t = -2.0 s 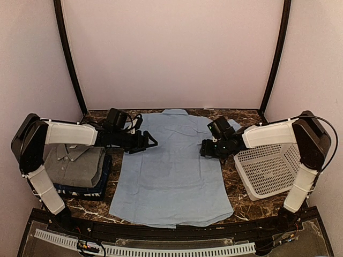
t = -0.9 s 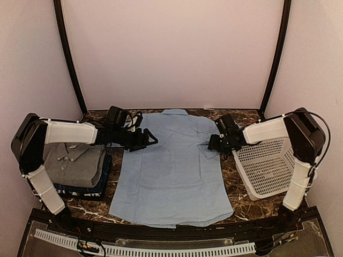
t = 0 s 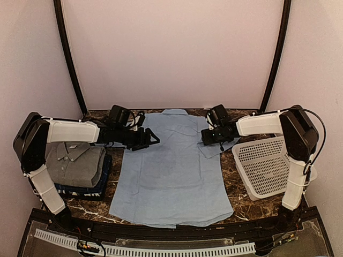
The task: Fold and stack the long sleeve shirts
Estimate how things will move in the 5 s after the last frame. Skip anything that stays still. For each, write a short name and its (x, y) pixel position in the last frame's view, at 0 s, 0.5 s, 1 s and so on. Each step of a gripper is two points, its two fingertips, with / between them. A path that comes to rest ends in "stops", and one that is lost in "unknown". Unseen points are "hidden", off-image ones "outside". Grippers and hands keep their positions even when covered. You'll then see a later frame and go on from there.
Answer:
robot's left gripper: (149, 146)/(159, 141) (151, 147)/(162, 143) (162, 145)/(173, 144) (173, 135)/(183, 143) (165, 136)/(172, 151) (174, 135)/(178, 151) (183, 134)/(186, 148) (188, 143)/(189, 149) (188, 145)/(188, 145) (167, 114)/(168, 114) (149, 119)/(149, 119)
robot's right gripper: (203, 139)/(215, 136) (202, 138)/(207, 136) (202, 138)/(203, 138) (196, 127)/(196, 127) (188, 132)/(188, 132) (186, 131)/(187, 130) (188, 139)/(188, 139) (187, 140)/(187, 140) (188, 132)/(197, 127) (203, 112)/(215, 111) (207, 125)/(219, 125)

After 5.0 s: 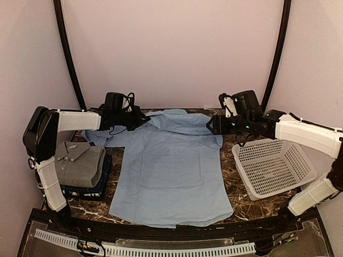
light blue long sleeve shirt: (167, 168) (166, 168) (165, 168) (165, 168) (164, 167) (159, 166) (155, 165) (153, 166) (154, 167) stops
robot's left gripper: (149, 119)/(149, 119) (130, 111)/(131, 111) (129, 115)/(129, 114) (129, 115)/(129, 115) (128, 115)/(129, 115) (115, 99)/(115, 99) (100, 99)/(100, 99) (104, 104)/(104, 104) (113, 107)/(113, 107) (145, 128)/(145, 128) (161, 147)/(161, 147)
robot's right gripper: (207, 125)/(219, 125) (211, 159)/(223, 159) (219, 186)/(228, 187) (225, 207)/(233, 207) (224, 207)/(227, 207) (203, 201)/(203, 201) (183, 208)/(183, 208) (177, 211)/(182, 209) (178, 179)/(187, 178) (193, 142)/(202, 143) (195, 142)/(204, 143)

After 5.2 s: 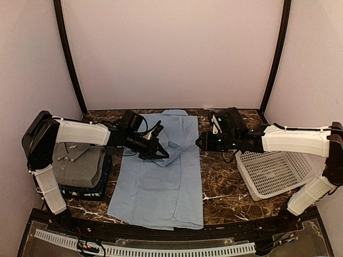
robot's left gripper: (168, 157)/(168, 157) (178, 175)/(178, 175) (183, 184)/(183, 184) (184, 191)/(184, 191) (182, 179)/(182, 179) (175, 168)/(175, 168) (167, 149)/(167, 149) (173, 175)/(174, 175) (174, 190)/(177, 192) (163, 162)/(167, 161) (163, 161)/(168, 160)
robot's right gripper: (197, 142)/(205, 143) (199, 142)/(208, 143) (200, 144)/(208, 145) (201, 147)/(209, 148) (201, 148)/(209, 149) (201, 148)/(209, 149) (200, 148)/(209, 149) (200, 149)/(209, 149) (195, 158)/(204, 158) (185, 188)/(193, 187) (185, 191)/(193, 191)

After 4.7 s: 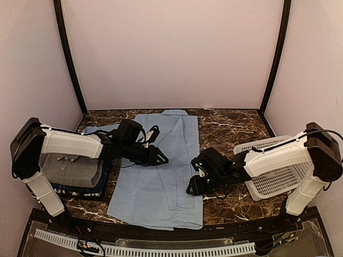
robot's left gripper: (163, 162)/(167, 161) (164, 159)/(169, 158) (163, 162)/(168, 161) (160, 168)/(164, 167) (158, 175)/(162, 173) (157, 179)/(161, 178) (157, 181)/(161, 179) (156, 181)/(160, 180) (157, 178)/(161, 177) (155, 176)/(160, 175) (168, 145)/(171, 145)
robot's right gripper: (187, 192)/(195, 191) (184, 191)/(191, 191) (181, 189)/(186, 189) (182, 191)/(192, 191) (183, 192)/(187, 192) (179, 191)/(186, 191) (181, 193)/(183, 193) (183, 194)/(183, 194) (189, 198)/(189, 198) (180, 182)/(189, 182) (173, 131)/(177, 131)

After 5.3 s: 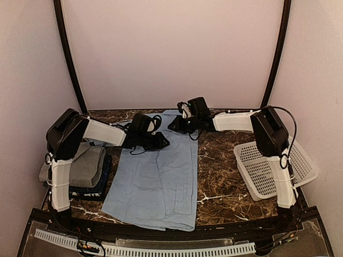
light blue long sleeve shirt: (151, 168) (151, 168) (151, 168) (151, 168) (151, 168) (151, 168) (152, 168) (159, 167) (166, 167) (170, 167) (170, 167)
robot's left gripper: (166, 145)/(169, 144) (165, 148)/(168, 147) (164, 149)/(167, 148) (160, 144)/(163, 144) (148, 146)/(152, 146) (139, 166)/(142, 166) (143, 179)/(147, 179) (161, 178)/(165, 178) (160, 173)/(165, 173) (130, 137)/(139, 137) (111, 137)/(121, 136)
robot's right gripper: (169, 127)/(171, 128) (174, 128)/(176, 129) (176, 121)/(178, 123) (177, 117)/(181, 120) (169, 121)/(176, 124) (165, 154)/(179, 156) (169, 160)/(186, 161) (185, 152)/(201, 154) (193, 152)/(211, 153) (205, 116)/(225, 119) (213, 111)/(233, 113)

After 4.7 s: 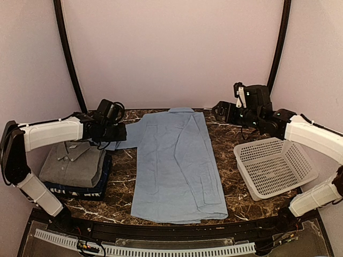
robot's left gripper: (116, 135)/(126, 133) (111, 142)/(121, 141) (110, 144)/(119, 145) (113, 144)/(113, 144) (112, 139)/(112, 139) (114, 117)/(114, 117) (118, 113)/(118, 113) (119, 112)/(119, 111) (119, 111)/(119, 111) (119, 105)/(120, 104) (127, 79)/(127, 79)
robot's right gripper: (212, 110)/(232, 113) (216, 111)/(236, 113) (216, 110)/(235, 111) (210, 119)/(228, 120) (186, 148)/(205, 144) (144, 184)/(164, 176) (132, 205)/(144, 199) (132, 215)/(138, 212) (131, 217)/(136, 213) (136, 214)/(136, 214) (138, 195)/(138, 195)

